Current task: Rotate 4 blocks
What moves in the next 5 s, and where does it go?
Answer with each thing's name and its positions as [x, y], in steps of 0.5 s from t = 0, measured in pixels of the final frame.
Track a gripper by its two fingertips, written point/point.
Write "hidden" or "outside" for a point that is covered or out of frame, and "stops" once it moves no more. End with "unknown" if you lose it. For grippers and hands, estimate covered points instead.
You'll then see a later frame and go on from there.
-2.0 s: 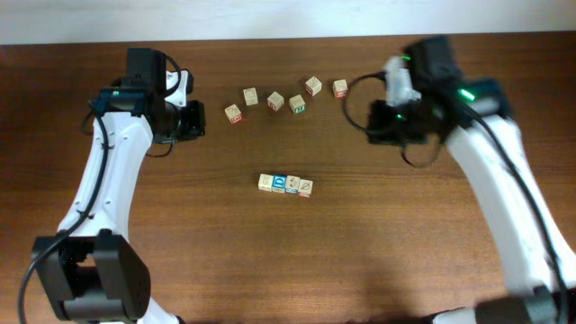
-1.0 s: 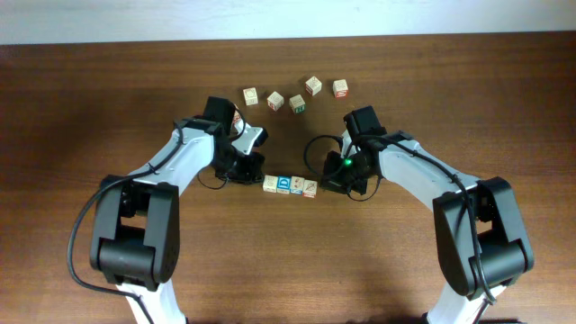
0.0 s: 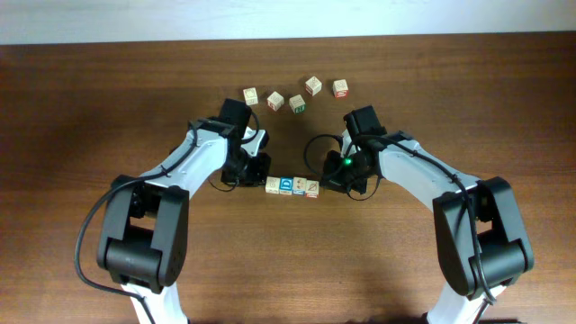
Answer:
cream block with red side: [312, 189] [319, 187] [312, 185] [313, 183] [321, 180] [327, 181] [317, 184] [320, 183] [322, 183] [321, 183] [315, 183]
robot's left gripper: [264, 183]/[264, 183] [272, 184]/[272, 184] [269, 187]/[269, 187] [272, 188]/[272, 188] [272, 188]/[272, 188] [272, 188]/[272, 188] [268, 189]/[268, 189] [268, 189]/[268, 189] [276, 190]/[276, 190] [276, 190]/[276, 190] [271, 189]/[271, 189]
robot's right gripper: [321, 184]/[321, 184] [328, 187]/[328, 188] [324, 187]/[324, 187] [299, 182]/[300, 182] [327, 180]/[328, 180] [342, 175]/[342, 175] [328, 177]/[328, 177] [332, 173]/[332, 173] [330, 175]/[330, 175] [333, 180]/[333, 181] [324, 184]/[324, 184]

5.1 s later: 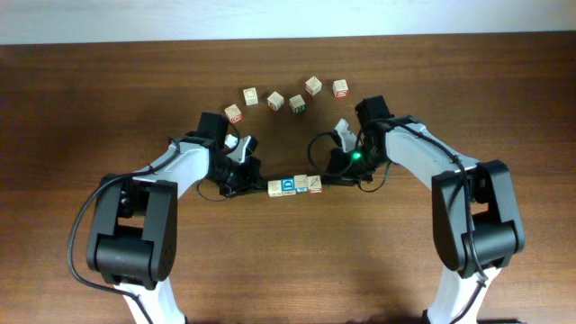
cream picture block: [275, 188] [264, 188] [260, 186] [259, 186] [257, 186] [257, 186] [252, 186] [242, 186] [246, 188] [249, 190] [254, 188]
blue letter D block: [288, 186] [276, 184] [273, 184] [272, 185] [270, 185] [270, 185] [265, 185] [253, 185] stops
cream block with blue side: [301, 184] [288, 179] [286, 181] [286, 183] [284, 184] [283, 183] [278, 183] [265, 182] [258, 182] [251, 182] [252, 180]
cream block with red side: [314, 184] [302, 177] [299, 181] [298, 185] [296, 185] [296, 185] [292, 184] [278, 181] [265, 180] [252, 178] [250, 175]
robot's left gripper: [269, 189]/[269, 189] [261, 190]/[261, 190] [259, 190]/[259, 190] [237, 186]/[237, 186] [250, 185]/[250, 185] [251, 185]/[251, 185] [247, 185]/[247, 185] [236, 185]/[236, 185] [233, 186]/[233, 186] [245, 185]/[245, 185] [215, 143]/[215, 143]
robot's right gripper: [322, 182]/[322, 182] [304, 171]/[304, 171] [310, 180]/[310, 180] [302, 186]/[302, 186] [304, 180]/[305, 180] [305, 184]/[306, 184] [299, 184]/[300, 184] [285, 178]/[285, 178] [273, 171]/[274, 171] [251, 175]/[251, 175] [240, 168]/[248, 166]

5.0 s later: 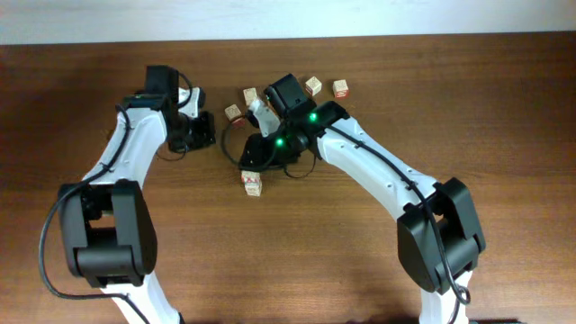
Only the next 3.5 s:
robot's left gripper: [215, 143]/[215, 143] [135, 97]/[189, 98] [134, 98]/[189, 98] [133, 98]/[188, 99] [132, 105]/[188, 105] [137, 199]/[190, 200] [141, 203]/[192, 205] [141, 203]/[192, 205]
robot's right gripper: [240, 168]/[248, 166] [348, 129]/[389, 119] [464, 114]/[537, 116] [394, 202]/[442, 191] stops

